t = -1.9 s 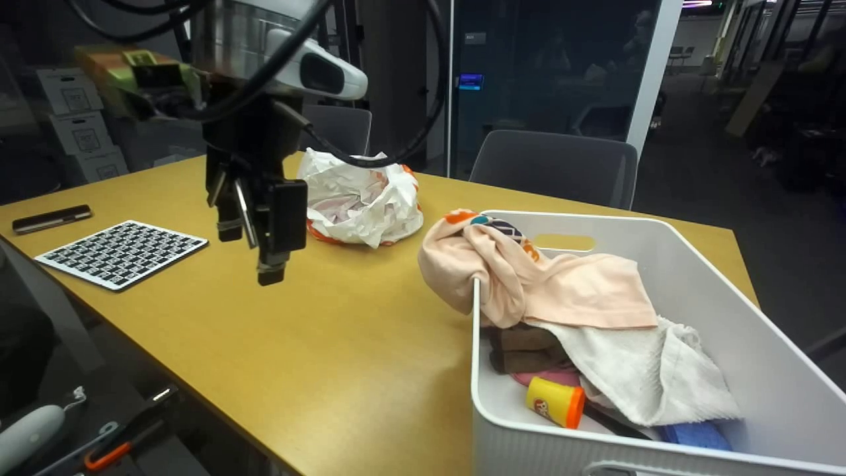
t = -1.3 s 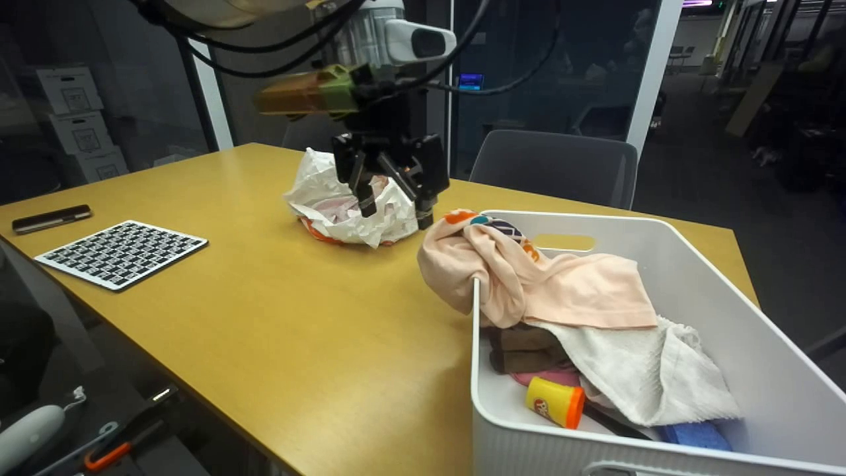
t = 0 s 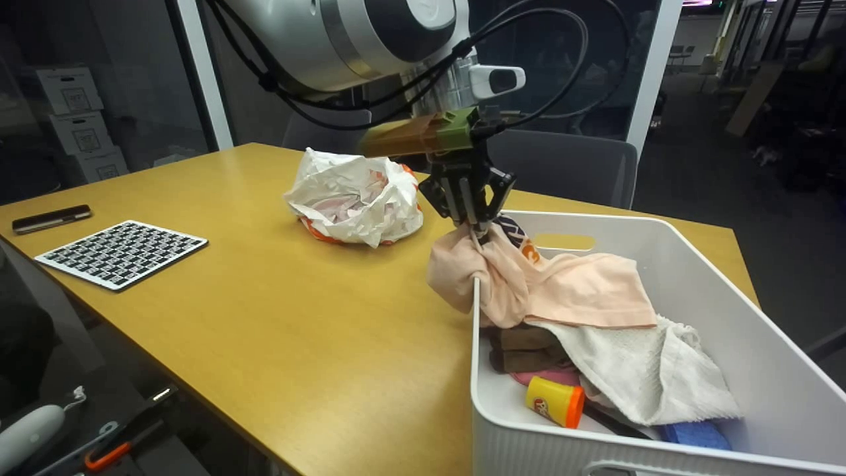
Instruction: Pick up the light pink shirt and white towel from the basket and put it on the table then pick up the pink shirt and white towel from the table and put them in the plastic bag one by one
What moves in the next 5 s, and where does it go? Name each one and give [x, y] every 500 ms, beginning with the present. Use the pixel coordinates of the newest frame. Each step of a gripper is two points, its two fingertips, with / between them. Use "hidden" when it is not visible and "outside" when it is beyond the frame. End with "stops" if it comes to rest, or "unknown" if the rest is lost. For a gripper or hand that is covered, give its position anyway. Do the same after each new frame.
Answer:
light pink shirt: [531, 279] [468, 219] [405, 160] [341, 129] [276, 211] [281, 248] [298, 277] [315, 306] [315, 310] stops
gripper: [483, 244]/[473, 243] [479, 179]/[473, 180] [418, 88]/[413, 90] [307, 24]/[302, 27] [257, 138]/[251, 138] [261, 226]/[256, 225] [324, 269]/[318, 269] [340, 276]/[311, 273] [333, 282]/[279, 274] [334, 309]/[282, 310] [334, 312]/[298, 314]

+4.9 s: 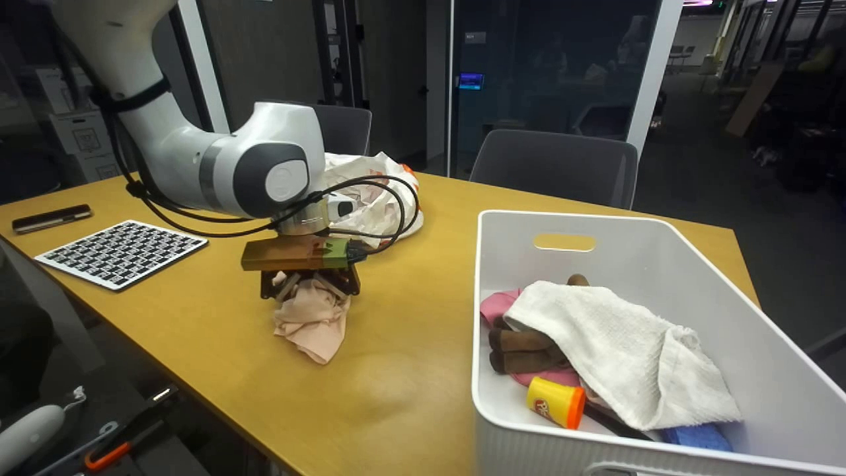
light pink shirt: [313, 315] [323, 297] [334, 245] [323, 191] [328, 181] [337, 183] [341, 187] [339, 188] [334, 191] [332, 195] [330, 198]
gripper: [335, 313]/[295, 316] [336, 302]/[320, 302] [352, 238]/[338, 241] [338, 185]/[326, 191] [339, 177]/[329, 182] [361, 194]/[351, 199] [356, 194]/[346, 200] [349, 187]/[341, 193] [347, 183]/[329, 192] [349, 173]/[316, 186] [370, 161]/[334, 173]

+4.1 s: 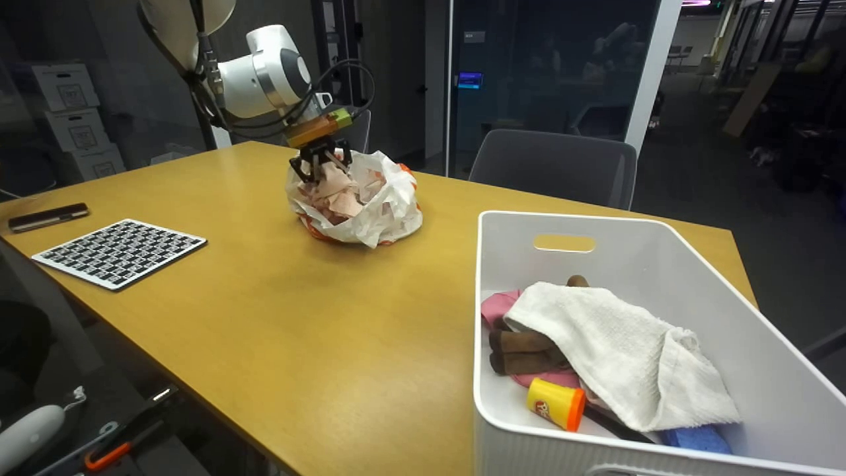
white towel: [628, 353] [628, 353] [628, 353] [628, 353] [628, 353] [628, 353] [628, 354] [629, 359] [635, 364] [642, 369] [640, 322]
brown plush toy: [545, 332] [545, 332] [545, 332] [545, 332] [545, 332] [545, 332] [545, 332] [545, 334] [548, 341] [552, 349] [555, 338]
gripper: [347, 182]/[325, 192] [350, 173]/[317, 186] [376, 156]/[339, 168] [404, 144]/[362, 155] [434, 156]/[393, 167] [537, 138]/[486, 148] [603, 209]/[546, 200] [611, 314]/[558, 287] [635, 356]/[591, 331] [616, 342]/[603, 335] [622, 275]/[614, 275]

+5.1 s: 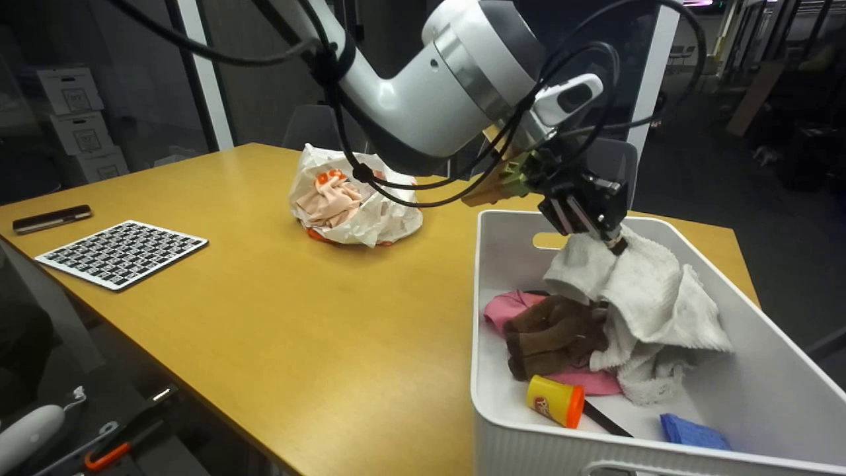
white towel: [638, 304] [617, 183] [490, 125] [376, 133] [350, 213] [347, 265] [357, 279] [362, 281] [362, 279] [360, 281] [362, 287]
gripper: [620, 249]/[612, 249] [615, 129]/[608, 134] [492, 55]/[486, 60] [379, 70]/[373, 73] [360, 178]/[353, 178] [331, 234]/[324, 233] [367, 262]/[361, 262] [387, 260]/[355, 260] [400, 258]/[354, 255] [382, 275]/[337, 269] [388, 285]/[344, 279]

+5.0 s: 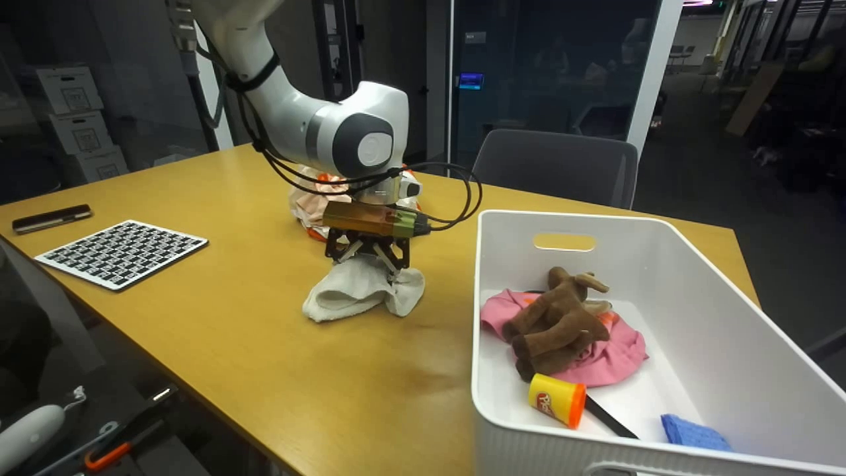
white towel: [362, 287] [367, 289] [377, 245] [387, 198] [375, 159] [367, 163] [358, 167] [345, 187] [351, 206] stops
gripper: [388, 285]/[344, 279] [382, 286]/[360, 283] [388, 266]/[371, 264] [394, 182]/[378, 186] [380, 142]/[366, 149] [364, 118]/[352, 127] [359, 148]/[347, 154] [347, 171]/[335, 176] [356, 202]/[343, 206] [350, 202]/[339, 207] [355, 187]/[345, 194]

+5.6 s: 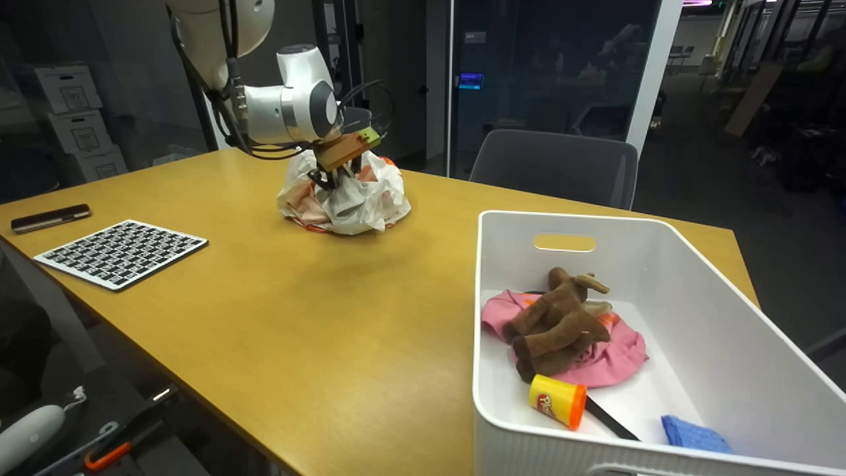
gripper: [350, 189]/[340, 195] [370, 184]/[342, 197] [375, 174]/[343, 185] [392, 163]/[357, 171] [415, 178]/[379, 183] [411, 202]/[375, 204] [404, 208]/[368, 209] [395, 218]/[363, 219] [385, 223]/[373, 223] [385, 222]/[382, 222] [398, 206]/[397, 206]

